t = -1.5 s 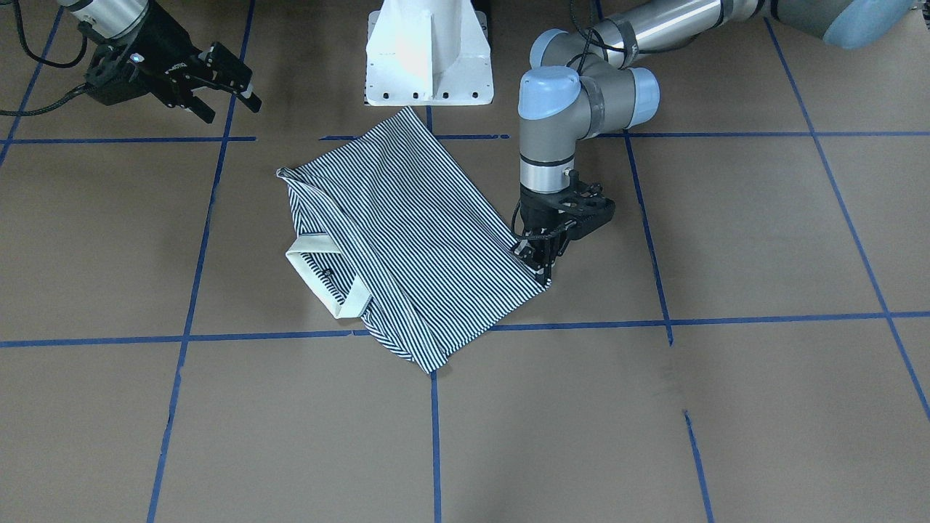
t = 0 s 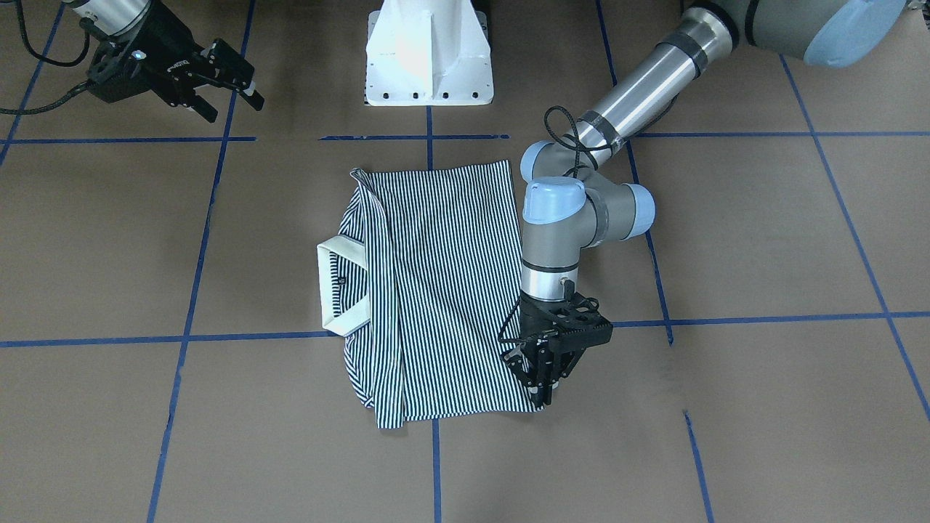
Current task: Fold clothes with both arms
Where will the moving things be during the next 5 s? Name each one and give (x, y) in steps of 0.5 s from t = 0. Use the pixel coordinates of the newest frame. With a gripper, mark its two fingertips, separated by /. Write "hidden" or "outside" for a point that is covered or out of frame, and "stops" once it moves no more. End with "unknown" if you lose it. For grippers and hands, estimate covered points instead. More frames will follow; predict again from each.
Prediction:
robot's left gripper: (541, 404)/(537, 405) (572, 403)/(526, 411) (569, 359)/(515, 368) (588, 288)/(534, 293) (607, 240)/(554, 246) stops
robot's right gripper: (262, 108)/(218, 120) (263, 121)/(219, 131) (281, 165)/(235, 172) (347, 198)/(295, 205) (384, 190)/(334, 198) (384, 190)/(337, 197) (378, 195)/(332, 202) (372, 196)/(325, 203) (351, 203)/(303, 210) (312, 198)/(261, 207) (367, 205)/(318, 219)

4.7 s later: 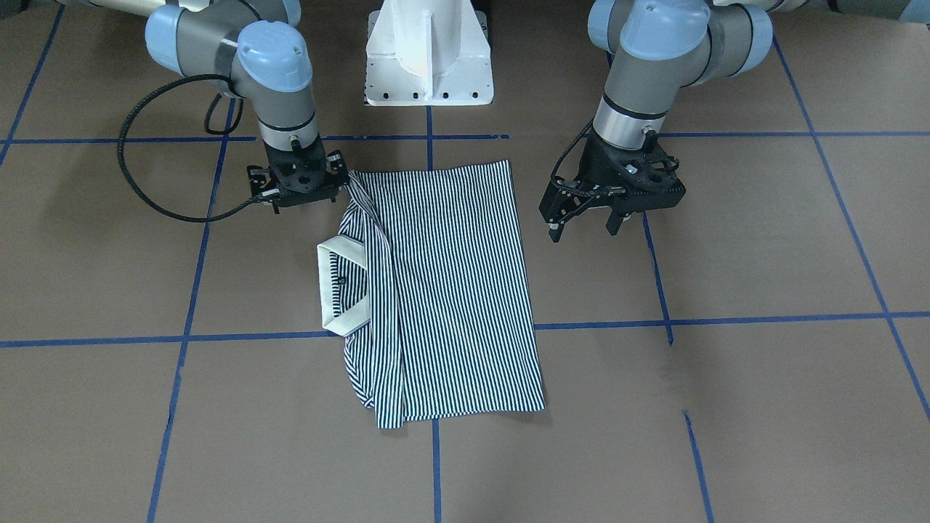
robot's right gripper: (328, 200)/(277, 210) (377, 210)/(328, 224) (381, 208)/(334, 222) (371, 203)/(325, 216) (366, 203)/(320, 214) (371, 199)/(325, 211) (370, 195)/(325, 207) (358, 199)/(313, 210) (325, 197)/(277, 207) (336, 200)/(285, 209) (391, 234)/(342, 244)

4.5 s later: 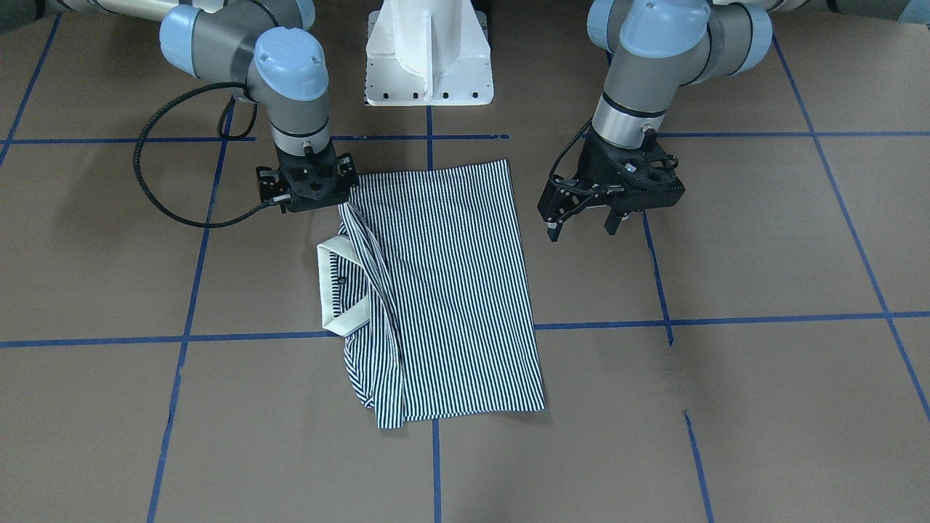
robot's right gripper: (336, 200)/(285, 210) (391, 234)/(342, 244) (389, 245)/(340, 255) (376, 249)/(328, 258) (342, 267)/(290, 277) (291, 284)/(233, 297) (372, 304)/(317, 321) (390, 297)/(341, 314) (382, 298)/(334, 314) (354, 315)/(302, 331) (272, 347)/(212, 368)

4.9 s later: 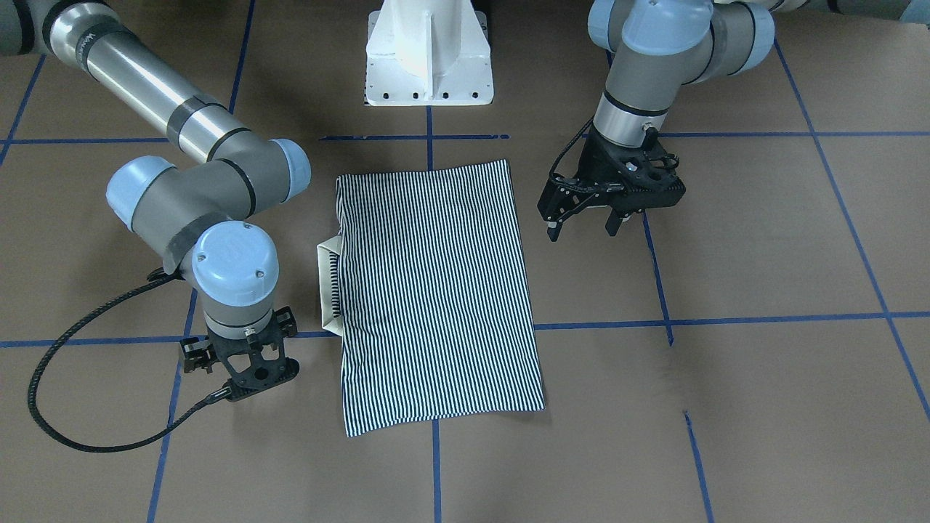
robot's left gripper: (607, 234)/(553, 238) (600, 227)/(547, 232) (555, 186)/(512, 199) (517, 160)/(482, 180) (511, 161)/(480, 182) (510, 166)/(483, 185) (499, 177)/(496, 179) (500, 169)/(500, 169) (502, 161)/(501, 161) stops
robot's right gripper: (272, 346)/(213, 367) (299, 330)/(237, 350) (325, 255)/(266, 264) (351, 218)/(294, 222) (351, 216)/(295, 220) (350, 217)/(294, 221) (347, 218)/(291, 222) (348, 216)/(293, 218) (377, 202)/(328, 190) (396, 185)/(355, 165) (386, 195)/(349, 172)

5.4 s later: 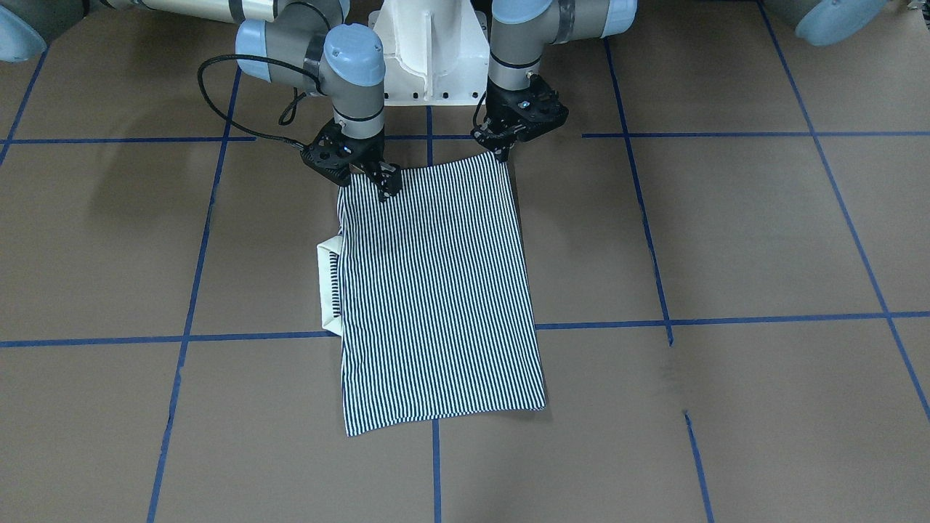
striped shirt with white collar: (432, 293) (432, 293) (432, 293) (432, 292) (432, 289) (432, 283) (434, 271) (436, 259) (438, 262) (439, 281) (439, 292)
robot's left gripper: (501, 161)/(500, 161) (500, 160)/(499, 161) (499, 160)/(498, 160) (498, 160)/(498, 160) (499, 161)/(498, 161) (496, 153)/(495, 153) (492, 118)/(491, 118) (491, 113)/(490, 113) (497, 165)/(496, 165) (518, 219)/(517, 219) (586, 329)/(561, 341)
robot's right gripper: (383, 199)/(346, 176) (383, 201)/(346, 178) (381, 200)/(352, 182) (378, 196)/(362, 186) (378, 192)/(376, 191) (380, 187)/(378, 185) (387, 153)/(384, 152) (384, 156)/(381, 155) (385, 197)/(383, 196) (385, 260)/(382, 259) (381, 364)/(359, 355)

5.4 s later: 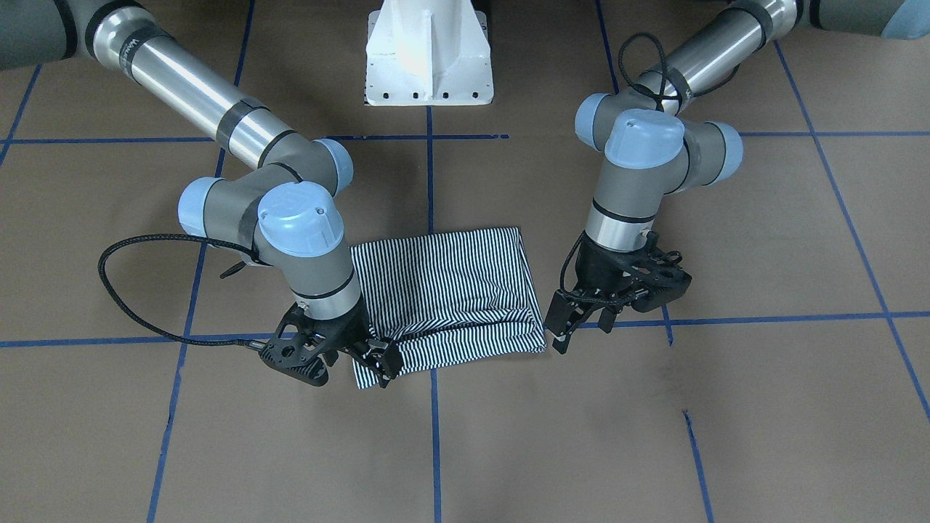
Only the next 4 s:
striped shirt with white collar: (439, 301) (438, 302) (436, 303) (427, 314) (413, 330) (400, 345) stops
robot's left gripper: (601, 332)/(559, 350) (593, 315)/(551, 332) (603, 315)/(561, 332) (606, 315)/(564, 332) (605, 314)/(564, 332) (605, 314)/(563, 332) (609, 316)/(567, 333) (710, 331)/(660, 342) outside/(892, 327)
robot's right gripper: (384, 382)/(337, 364) (405, 340)/(350, 330) (419, 304)/(366, 310) (410, 326)/(358, 336) (365, 379)/(310, 391) (348, 405)/(287, 420) (329, 416)/(264, 435) (199, 408)/(125, 426) outside

